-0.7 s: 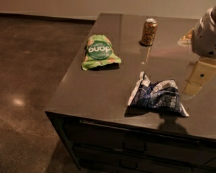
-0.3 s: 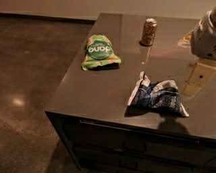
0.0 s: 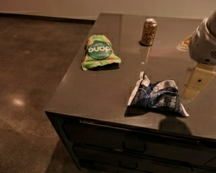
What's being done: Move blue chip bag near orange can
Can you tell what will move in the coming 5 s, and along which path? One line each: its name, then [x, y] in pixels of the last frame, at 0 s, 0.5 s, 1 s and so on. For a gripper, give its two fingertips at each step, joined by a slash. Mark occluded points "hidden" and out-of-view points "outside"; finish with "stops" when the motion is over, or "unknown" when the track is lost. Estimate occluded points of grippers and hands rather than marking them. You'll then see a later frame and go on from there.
blue chip bag: [157, 96] [157, 96] [157, 96] [157, 96] [157, 89] [156, 79] [155, 68] [153, 60] [152, 52] [151, 46] [151, 47]
robot gripper: [179, 49]/[184, 102] [172, 58]/[179, 107] [166, 65]/[174, 110] [161, 76]/[166, 104] [160, 75]/[164, 94] [161, 67]/[164, 81] [162, 60]/[164, 69] [160, 53]/[162, 61] [159, 47]/[160, 53] [158, 43]/[158, 48] [156, 41]/[157, 49]

